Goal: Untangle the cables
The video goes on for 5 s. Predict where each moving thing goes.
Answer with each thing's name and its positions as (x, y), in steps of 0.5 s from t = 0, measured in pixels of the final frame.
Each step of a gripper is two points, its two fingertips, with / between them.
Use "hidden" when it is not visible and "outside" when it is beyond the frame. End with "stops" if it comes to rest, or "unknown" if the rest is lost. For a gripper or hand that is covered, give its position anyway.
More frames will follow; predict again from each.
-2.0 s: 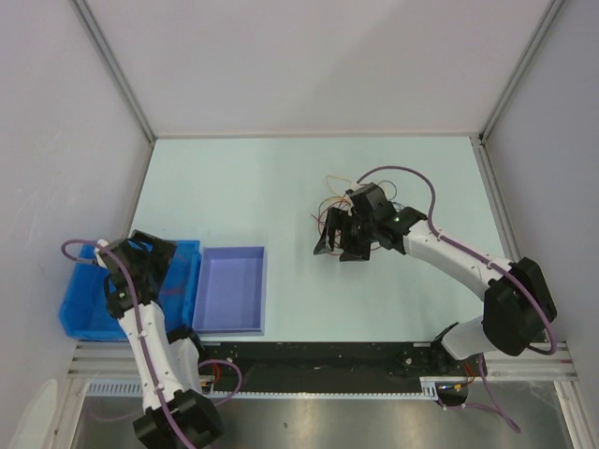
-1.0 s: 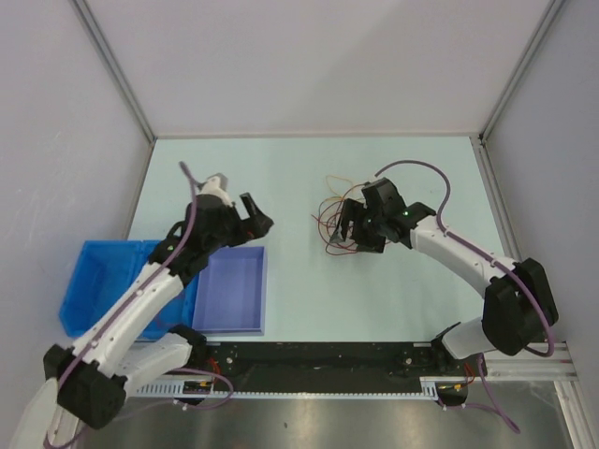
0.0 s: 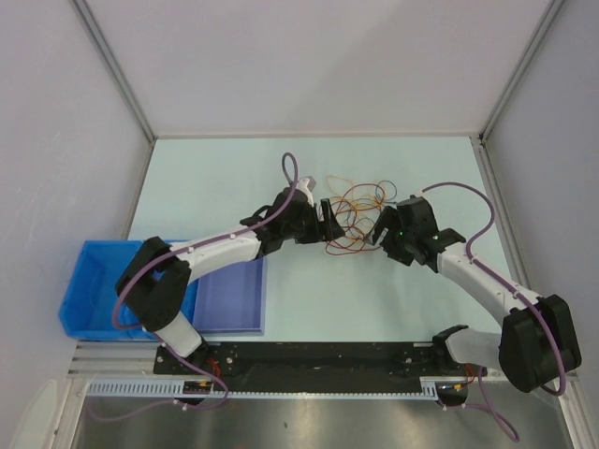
red cable: (344, 227) (344, 227) (346, 232) (351, 208) (345, 201) (347, 231) (360, 283) (401, 279) (368, 308) (353, 298) (355, 308)
yellow cable: (354, 204) (354, 204) (354, 204) (359, 205) (359, 208) (358, 211) (353, 213) (356, 225) stops
blue cable: (348, 215) (348, 215) (348, 215) (352, 208) (348, 213) (356, 216) stops
robot's left gripper: (321, 235)/(343, 233) (324, 250)/(342, 248) (331, 256)/(331, 256) (345, 196)/(345, 196) (332, 174)/(332, 174) (320, 241)/(320, 241) (351, 286)/(351, 286) (358, 222)/(358, 222) (360, 247)/(360, 247) (347, 266)/(347, 266) (326, 291)/(328, 292)
robot's right gripper: (365, 240)/(388, 253) (362, 241)/(384, 255) (362, 242)/(384, 255) (365, 235)/(386, 249) (375, 228)/(394, 243) (383, 227)/(402, 242) (383, 228)/(402, 243) (393, 220)/(412, 236) (403, 220)/(422, 237) (405, 224)/(424, 241) (388, 239)/(408, 254)

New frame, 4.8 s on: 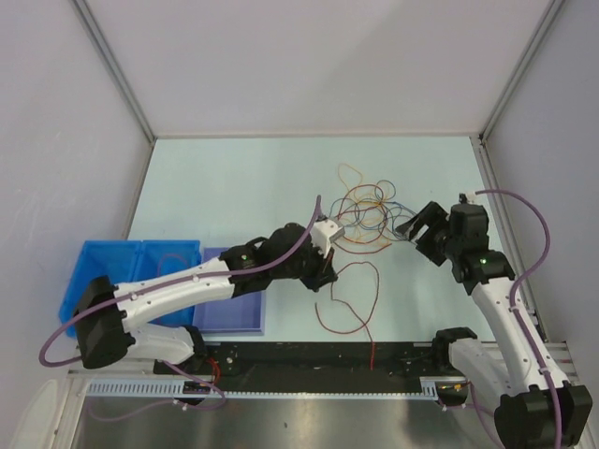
red cable: (354, 305) (357, 311) (354, 311) (354, 311) (345, 303) (339, 290) (334, 286) (331, 294) (330, 296) (326, 295) (324, 283)
robot's left gripper: (336, 278)/(336, 278) (310, 277)/(334, 288) (276, 250)/(306, 257) (243, 253)/(273, 260) (231, 254)/(261, 262) stops
robot's right gripper: (397, 229)/(416, 245) (375, 250)/(397, 263) (368, 289)/(392, 296) (369, 310)/(381, 313) (370, 309)/(370, 309) (353, 280)/(353, 280) (338, 285)/(360, 287) (342, 282)/(368, 285) (336, 309)/(362, 312) (349, 315)/(350, 315) (351, 300)/(351, 300)

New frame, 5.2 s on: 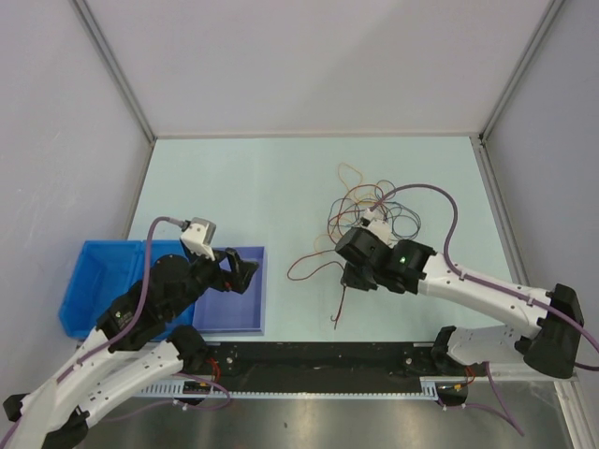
red cable: (323, 277) (307, 255) (281, 259) (252, 270) (235, 275) (231, 277) (228, 282) (226, 287) (230, 293) (232, 287) (232, 295)
robot's left gripper: (227, 253)/(257, 262) (221, 251)/(251, 259) (219, 250)/(249, 258) (217, 250)/(248, 257) (211, 251)/(242, 257) (208, 247)/(240, 251) (178, 249)/(209, 244) (157, 256)/(188, 242) (161, 256)/(191, 242) stops
robot's right gripper: (344, 280)/(344, 280) (326, 257)/(326, 257) (297, 255)/(297, 255) (267, 267)/(267, 267) (242, 270)/(242, 270) (235, 266)/(235, 266) (219, 266)/(219, 266) (229, 278)/(229, 278) (240, 289)/(240, 289) (242, 269)/(242, 269) (247, 291)/(247, 291)

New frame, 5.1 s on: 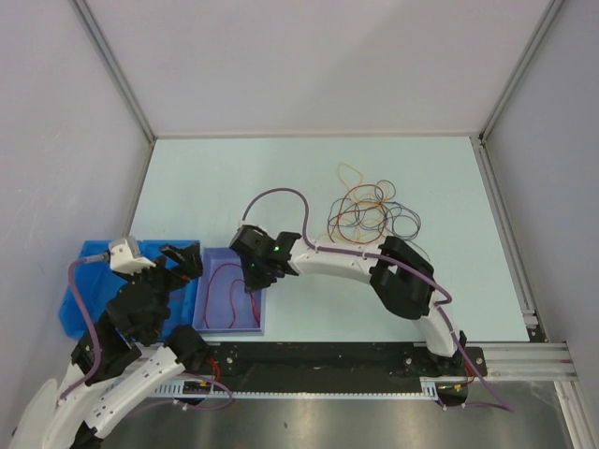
yellow cable: (357, 225) (357, 225) (357, 225) (357, 225) (357, 225) (357, 225) (357, 225) (357, 225) (357, 224) (355, 203) (331, 206)
robot's left gripper: (165, 255)/(195, 242) (170, 253)/(202, 243) (217, 245)/(248, 244) (272, 241)/(301, 245) (329, 234)/(356, 243) (350, 237)/(372, 247) (359, 233)/(375, 241) (355, 234)/(366, 239) (359, 236)/(359, 236) (377, 155)/(377, 155) (335, 217)/(335, 217)
robot's right gripper: (248, 290)/(250, 289) (247, 254)/(262, 250) (317, 240)/(333, 239) (364, 241)/(382, 246) (385, 238)/(400, 246) (387, 241)/(401, 249) (387, 243)/(401, 251) (388, 245)/(400, 252) (388, 247)/(401, 253) (390, 239)/(401, 245) (391, 238)/(402, 244)

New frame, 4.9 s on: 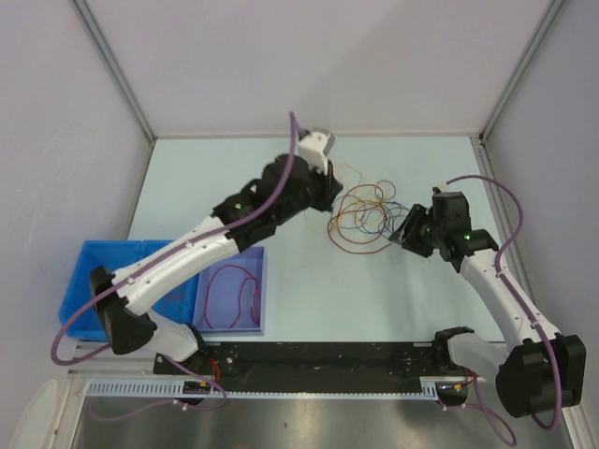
yellow cable: (331, 201) (330, 216) (302, 140) (307, 217) (341, 229) (335, 273) (324, 276) (318, 270) stops
blue cable: (369, 216) (368, 216) (360, 214) (346, 230) stops
robot's left gripper: (341, 187)/(341, 187) (336, 208)/(336, 208) (296, 71)/(296, 71) (334, 140)/(334, 140) (340, 204)/(340, 204) (329, 266)/(329, 266) (321, 269)/(321, 269) (316, 257)/(316, 257) (315, 250)/(315, 250) stops
robot's right gripper: (391, 238)/(402, 244) (383, 241)/(394, 247) (380, 240)/(392, 246) (373, 238)/(385, 244) (378, 234)/(391, 239) (388, 234)/(401, 240) (351, 272)/(363, 277) (340, 277)/(353, 279) (326, 269)/(339, 265) (321, 273)/(332, 266) (320, 275)/(326, 271)

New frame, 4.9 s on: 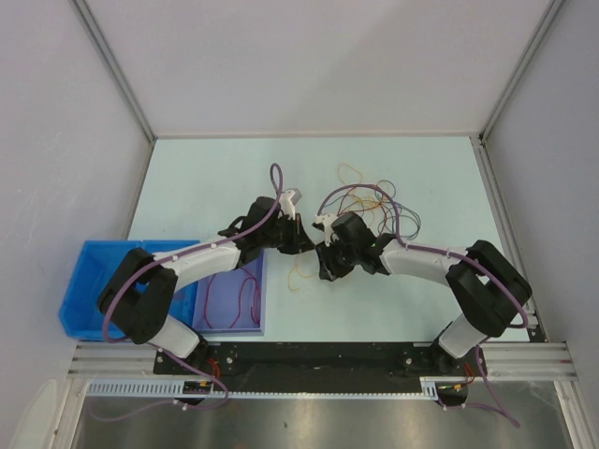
yellow cable: (316, 269) (317, 269) (326, 246) (308, 213) (270, 220) (249, 243) (231, 268) (233, 276) (232, 282) (234, 299) (233, 304)
robot's left gripper: (313, 246)/(313, 246) (312, 246)/(312, 246) (282, 230)/(307, 235) (211, 235)/(241, 238) (171, 256)/(201, 253) (162, 256)/(189, 247) (163, 256)/(189, 246) (164, 256)/(191, 245) stops
robot's right gripper: (320, 276)/(327, 272) (322, 274)/(322, 274) (318, 231)/(318, 231) (310, 199)/(310, 199) (260, 212)/(260, 212) (222, 227)/(222, 227) (216, 246)/(216, 246) (223, 265)/(223, 265) (228, 285)/(228, 285) (232, 299)/(241, 297) (229, 283)/(239, 281)

